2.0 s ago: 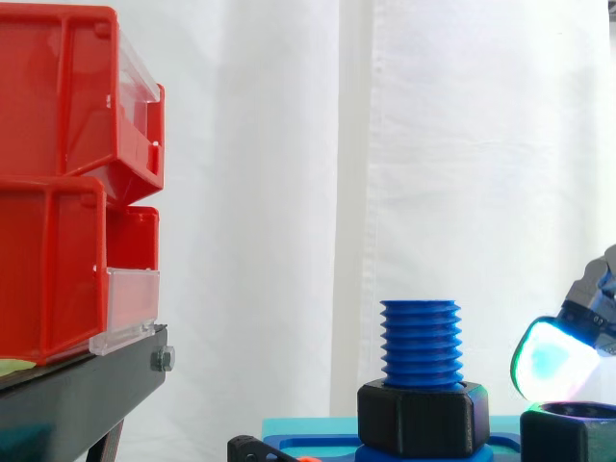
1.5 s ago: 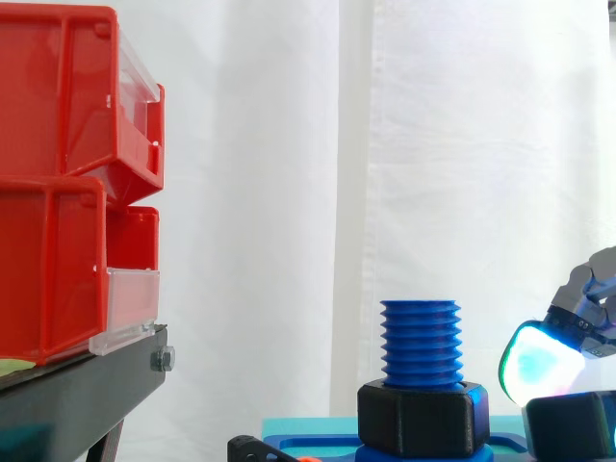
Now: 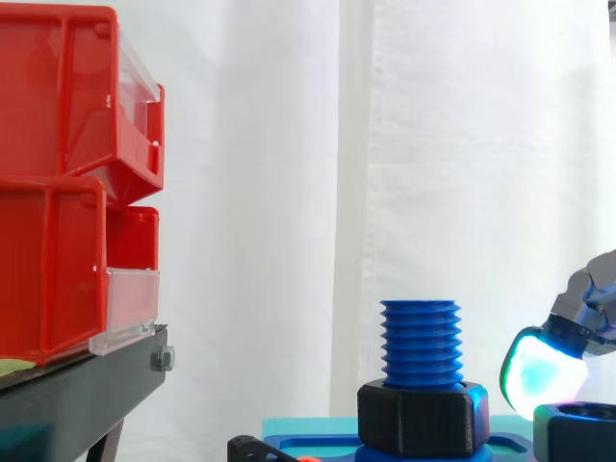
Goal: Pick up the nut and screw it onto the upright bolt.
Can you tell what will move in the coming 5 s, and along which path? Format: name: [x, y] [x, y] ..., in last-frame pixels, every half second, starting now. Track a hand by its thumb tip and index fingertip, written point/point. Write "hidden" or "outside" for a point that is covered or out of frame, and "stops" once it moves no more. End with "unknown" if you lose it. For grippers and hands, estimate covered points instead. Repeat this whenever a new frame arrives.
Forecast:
black hex nut: [592, 437] [594, 438] [603, 440] [608, 359] [547, 214] [490, 111] [449, 178] [417, 234] [419, 246] [421, 257] [425, 262]
five-fingered robot hand: [614, 437]/[534, 402] [614, 439]/[541, 411] [614, 435]/[560, 421] [614, 345]/[563, 344] [576, 187]/[496, 230] [535, 76]/[435, 151] [493, 151]/[398, 206] [459, 214]/[368, 252] [461, 228]/[370, 262] [463, 242]/[372, 272] [466, 247]/[373, 277]

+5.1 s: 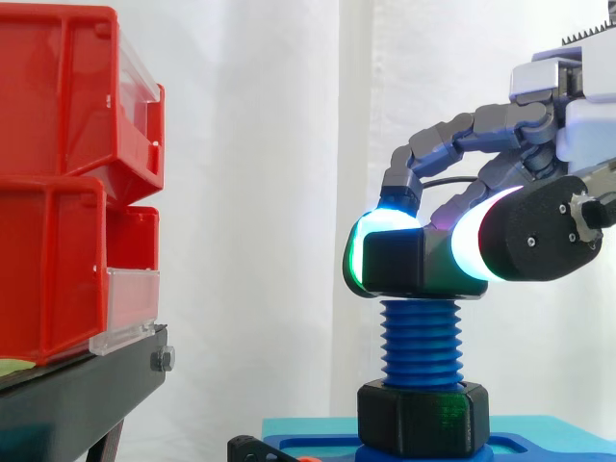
black hex nut: [425, 263] [423, 269] [420, 273] [419, 271] [419, 273] [419, 278] [416, 297] [418, 297] [419, 297] [418, 302] [418, 302]
five-fingered robot hand: [467, 248]/[373, 278] [464, 255]/[372, 284] [460, 259]/[370, 288] [457, 255]/[368, 284] [459, 259]/[369, 290] [458, 266]/[370, 305] [445, 284]/[363, 330] [442, 280]/[359, 332] [439, 276]/[354, 334] [430, 225]/[344, 327] [409, 113]/[327, 302]

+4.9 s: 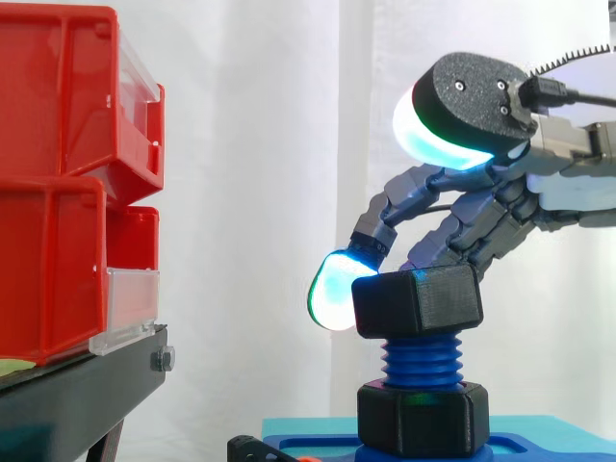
black hex nut: [418, 302] [418, 302] [418, 302] [421, 302] [421, 301] [422, 305] [423, 312] [420, 317] stops
five-fingered robot hand: [412, 130]/[331, 314] [397, 43]/[309, 256] [401, 50]/[306, 273] [402, 64]/[316, 284] [404, 82]/[323, 292] [407, 118]/[359, 305] [410, 167]/[414, 325] [410, 100]/[407, 272] [396, 81]/[358, 263] [379, 73]/[297, 265] [382, 75]/[283, 283]

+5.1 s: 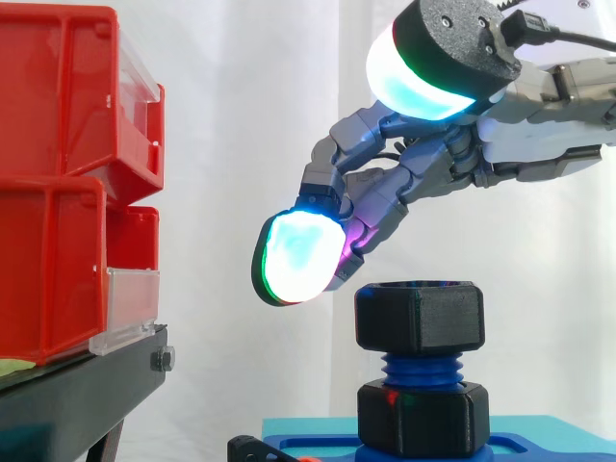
five-fingered robot hand: [385, 77]/[287, 289] [399, 125]/[309, 329] [406, 148]/[335, 339] [410, 165]/[361, 341] [414, 182]/[387, 344] [416, 160]/[403, 307] [413, 92]/[342, 244] [399, 126]/[294, 280] [414, 121]/[303, 305] [427, 130]/[325, 325] [430, 150]/[363, 332]

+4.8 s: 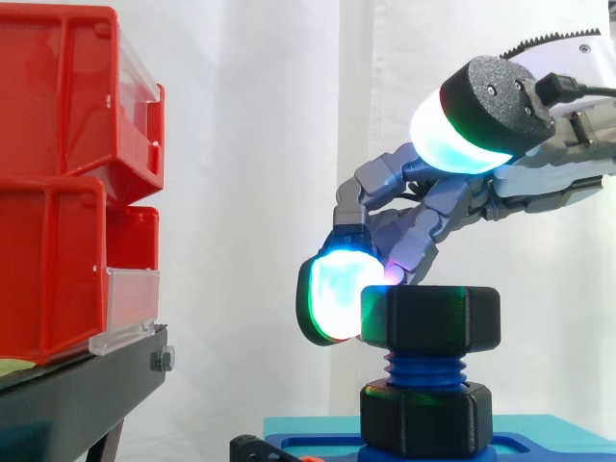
black hex nut: [430, 320] [426, 324] [423, 325] [423, 325] [423, 325] [423, 325] [423, 325] [427, 325] [427, 328] [425, 331] [422, 332]
five-fingered robot hand: [427, 135]/[337, 328] [435, 174]/[403, 337] [433, 174]/[420, 325] [425, 130]/[366, 292] [428, 106]/[319, 272] [436, 99]/[287, 272] [440, 120]/[305, 303] [442, 127]/[319, 311] [442, 151]/[360, 316] [442, 171]/[405, 318] [440, 163]/[416, 305]

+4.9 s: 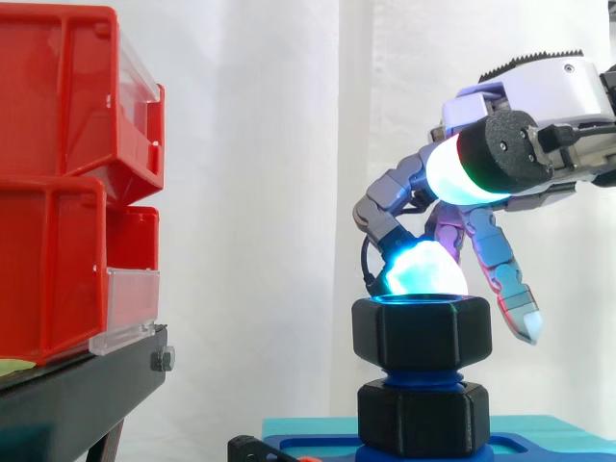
five-fingered robot hand: [441, 173]/[433, 316] [435, 122]/[347, 262] [425, 101]/[281, 241] [447, 128]/[282, 286] [454, 128]/[292, 295] [458, 146]/[307, 307] [461, 166]/[335, 321] [459, 189]/[410, 333] [452, 170]/[394, 307] [444, 127]/[323, 263] [450, 134]/[304, 268]

